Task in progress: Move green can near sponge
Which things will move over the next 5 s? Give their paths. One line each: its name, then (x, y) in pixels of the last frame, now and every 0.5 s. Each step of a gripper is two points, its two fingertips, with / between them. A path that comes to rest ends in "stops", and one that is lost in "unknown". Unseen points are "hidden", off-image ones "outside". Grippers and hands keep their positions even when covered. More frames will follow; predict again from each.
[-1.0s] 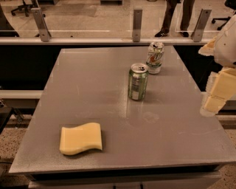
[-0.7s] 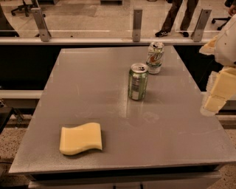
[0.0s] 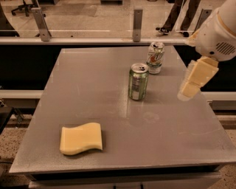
green soda can: (138, 82) (138, 82) (138, 82) (138, 82) (138, 82) (138, 82) (137, 83) (130, 82) (119, 88) (114, 96) (111, 101)
robot gripper: (181, 98)/(186, 42) (167, 95)/(174, 44) (152, 92)/(162, 47) (141, 91)/(152, 50) (136, 92)/(146, 54) (132, 91)/(140, 61) (131, 85)/(134, 72) (124, 85)/(127, 71) (114, 91)/(117, 75) (110, 102)/(112, 80) (112, 113)/(110, 78)

